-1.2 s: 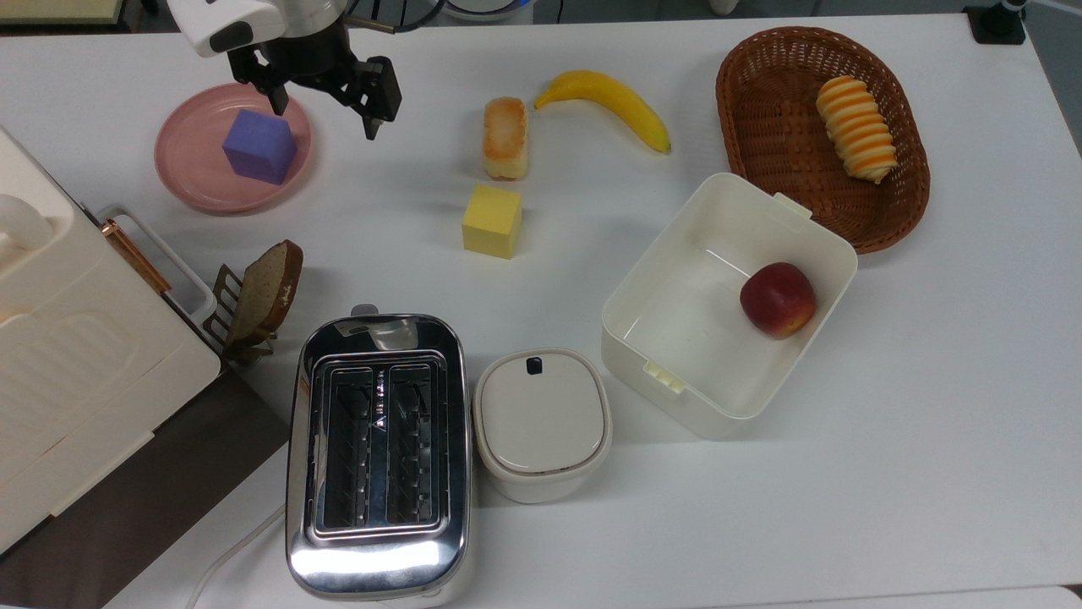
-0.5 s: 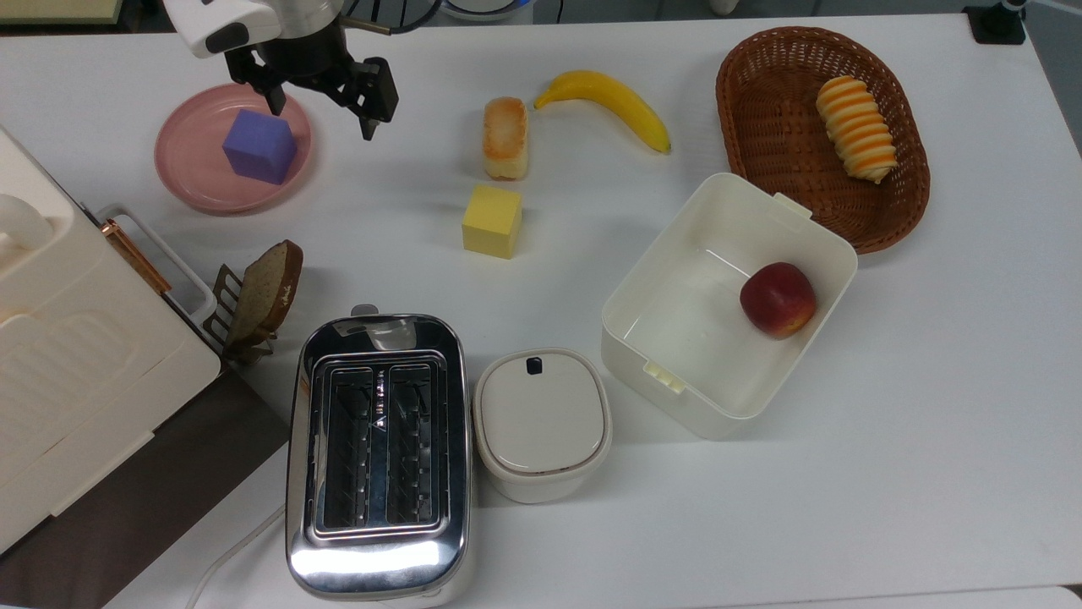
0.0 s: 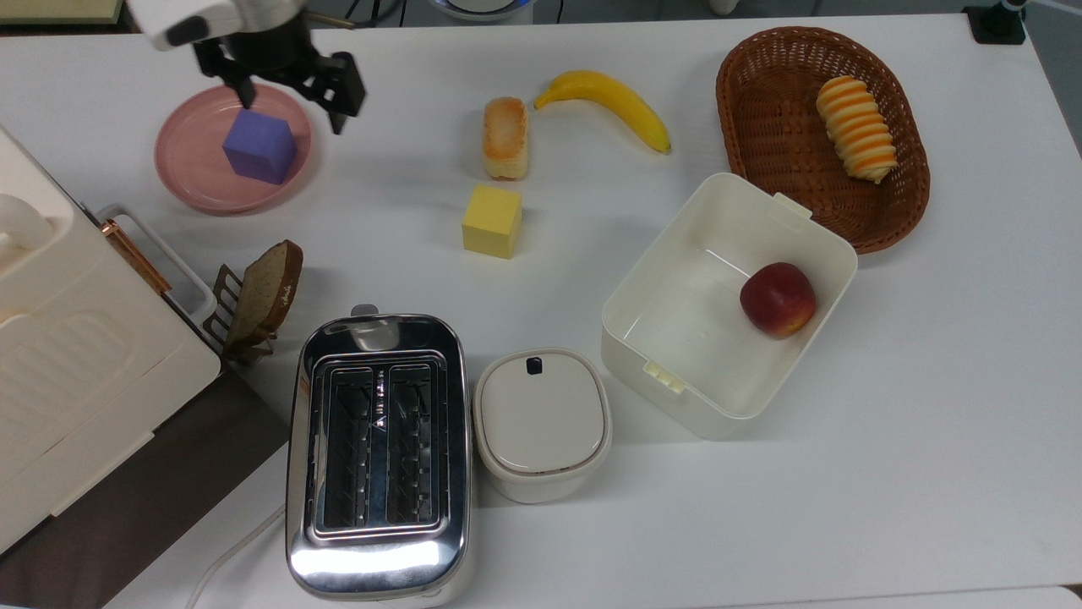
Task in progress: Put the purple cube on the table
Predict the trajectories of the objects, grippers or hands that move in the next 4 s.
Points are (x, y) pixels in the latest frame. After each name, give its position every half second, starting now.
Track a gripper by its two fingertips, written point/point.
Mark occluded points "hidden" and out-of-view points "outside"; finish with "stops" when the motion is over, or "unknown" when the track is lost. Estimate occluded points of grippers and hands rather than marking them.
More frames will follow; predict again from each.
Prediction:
purple cube: (259, 147) (259, 147) (259, 147) (257, 145) (263, 139) (340, 159) (374, 195) (382, 210) (382, 210)
black robot gripper: (247, 107)/(336, 134) (202, 127)/(285, 153) (215, 146)/(289, 164) (223, 140)/(287, 153) (231, 135)/(292, 148) (308, 155)/(367, 165) (337, 184)/(402, 196) (341, 158)/(426, 173) (352, 115)/(445, 130)

